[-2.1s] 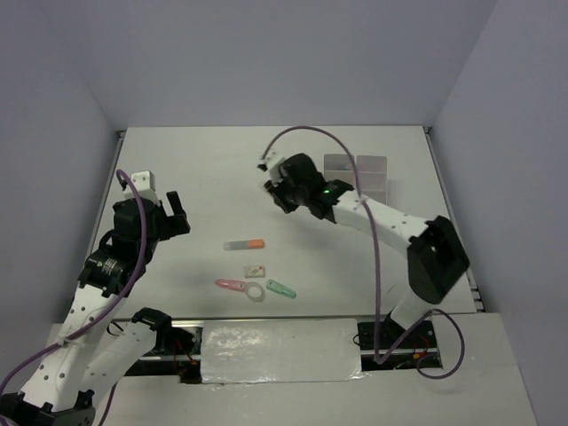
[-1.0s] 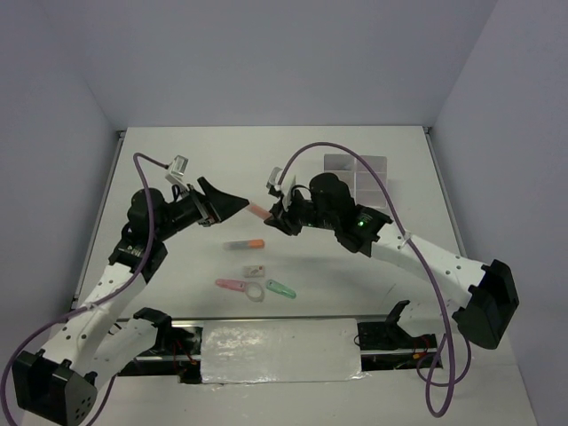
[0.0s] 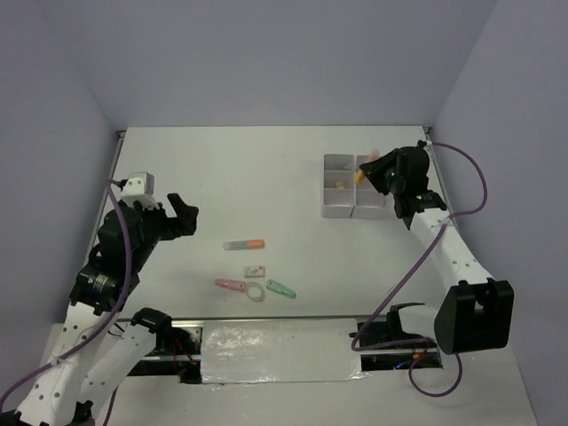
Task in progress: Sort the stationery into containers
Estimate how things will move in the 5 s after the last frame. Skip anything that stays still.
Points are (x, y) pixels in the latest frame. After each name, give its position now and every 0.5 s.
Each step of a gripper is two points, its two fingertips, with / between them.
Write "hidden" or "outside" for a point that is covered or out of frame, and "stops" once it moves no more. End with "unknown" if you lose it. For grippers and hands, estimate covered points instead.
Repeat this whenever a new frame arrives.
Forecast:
peach highlighter with yellow-orange cap: (367, 167) (359, 169) (352, 176) (345, 191) (340, 202) (339, 203) (335, 201) (335, 201) (335, 201) hidden (335, 201)
robot's left gripper: (165, 209)/(196, 207) (163, 213)/(195, 211) (162, 213)/(195, 211) (162, 213)/(194, 211) (161, 213)/(194, 211) (161, 213)/(193, 211) (160, 213)/(192, 211) (160, 213)/(193, 211) (164, 214)/(196, 212) (156, 215)/(188, 211) (140, 216)/(173, 209)
robot's right gripper: (363, 166)/(367, 171) (355, 166)/(352, 172) (344, 174)/(341, 180) (337, 193)/(334, 199) (336, 195)/(334, 201) (337, 198)/(334, 205) (338, 189)/(332, 206) (331, 162)/(326, 182) (284, 187)/(301, 210) (241, 210)/(260, 233) (241, 233)/(253, 250)

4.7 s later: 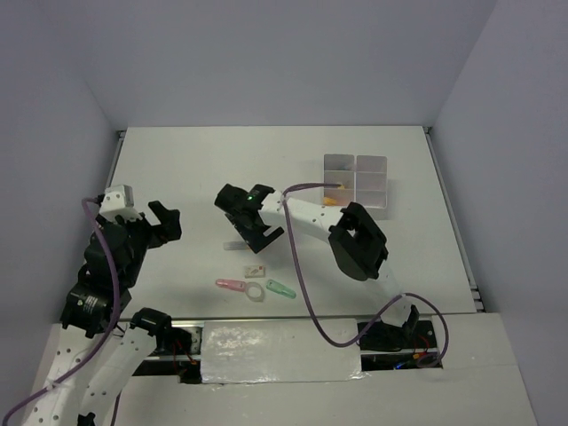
grey highlighter with orange cap: (244, 245) (245, 246) (248, 244) (256, 234) hidden hidden hidden hidden hidden hidden hidden
robot's right gripper: (237, 224)/(255, 247) (245, 238)/(254, 252) (252, 242)/(255, 247) (264, 207)/(269, 212) (327, 167)/(334, 169) (349, 168)/(356, 170) (343, 169)/(350, 170) (344, 175)/(351, 177) (344, 180)/(350, 182) (339, 179)/(355, 183) (308, 183)/(338, 183)

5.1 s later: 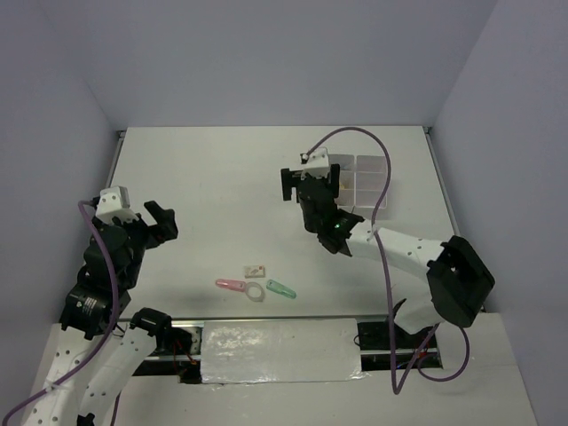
robot's right gripper: (292, 177)/(323, 174) (273, 246)/(293, 227) (279, 293)/(288, 275) (281, 289)/(284, 283) (289, 243)/(295, 239) (361, 146)/(369, 146) (373, 140)/(381, 141) (369, 145)/(376, 145) (369, 152)/(376, 153) (366, 155)/(382, 156) (350, 146)/(374, 145)

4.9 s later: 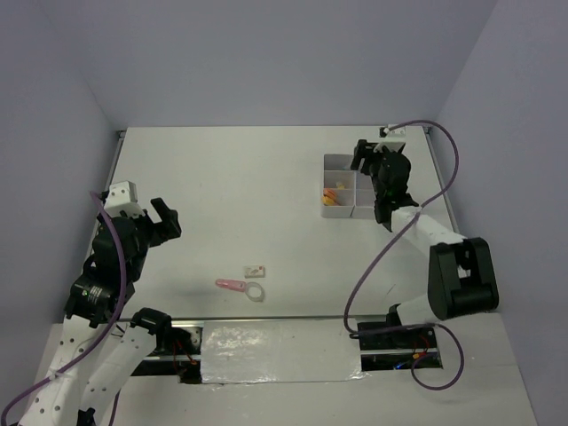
pink utility knife: (231, 285) (231, 285) (231, 285) (231, 285) (231, 285) hidden hidden (376, 148) hidden hidden hidden
robot's left gripper: (141, 218)/(175, 211) (113, 233)/(145, 213) (102, 239)/(132, 216) (105, 236)/(136, 214) (105, 235)/(136, 213) (106, 234)/(137, 213) (112, 230)/(145, 211) (116, 228)/(149, 210) (118, 226)/(151, 209) stops
robot's right gripper: (355, 148)/(379, 148) (241, 227)/(255, 202) (220, 290)/(223, 266) (225, 292)/(226, 280) (222, 291)/(223, 283) (227, 209)/(232, 201) (359, 144)/(368, 144) (374, 146)/(382, 147) (369, 150)/(376, 151) (365, 150)/(381, 150) (304, 143)/(332, 134)

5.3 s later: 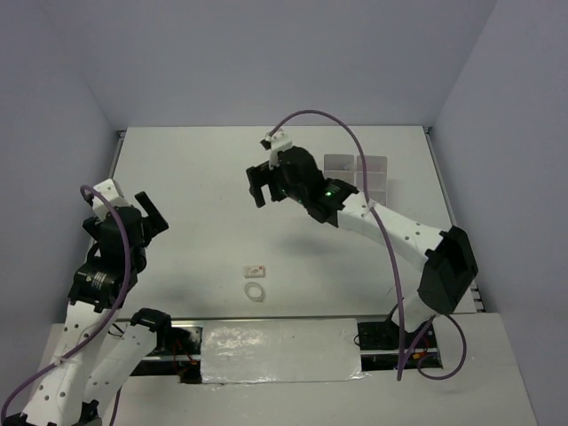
robot's left gripper: (120, 226)/(153, 210) (122, 226)/(154, 210) (123, 226)/(156, 210) (125, 225)/(157, 210) (125, 225)/(158, 210) (125, 225)/(157, 210) (125, 225)/(158, 210) (129, 222)/(162, 209) (131, 221)/(165, 209) (132, 221)/(165, 209) (123, 227)/(156, 211)
robot's right gripper: (252, 189)/(279, 175) (237, 249)/(265, 240) (238, 266)/(266, 258) (244, 271)/(268, 266) (246, 273)/(263, 269) (253, 236)/(269, 231) (353, 174)/(370, 174) (365, 176)/(381, 176) (361, 177)/(382, 177) (339, 178)/(363, 176) (242, 266)/(263, 245)

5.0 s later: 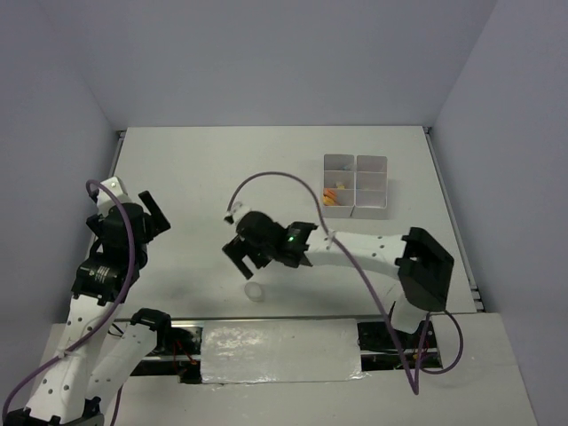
robot's left gripper: (123, 227)/(156, 211) (125, 226)/(158, 211) (127, 225)/(160, 211) (128, 224)/(161, 210) (129, 223)/(162, 209) (132, 221)/(165, 209) (134, 221)/(167, 209) (135, 221)/(168, 209) (136, 221)/(169, 209) (138, 220)/(170, 209) (127, 214)/(161, 201)
robot's right gripper: (242, 266)/(263, 245) (243, 298)/(260, 280) (245, 300)/(258, 286) (277, 241)/(289, 235) (366, 188)/(379, 194) (367, 169)/(380, 175) (367, 176)/(379, 182) (367, 183)/(379, 189) (364, 181)/(381, 191) (358, 172)/(385, 182) (370, 196)/(403, 200)

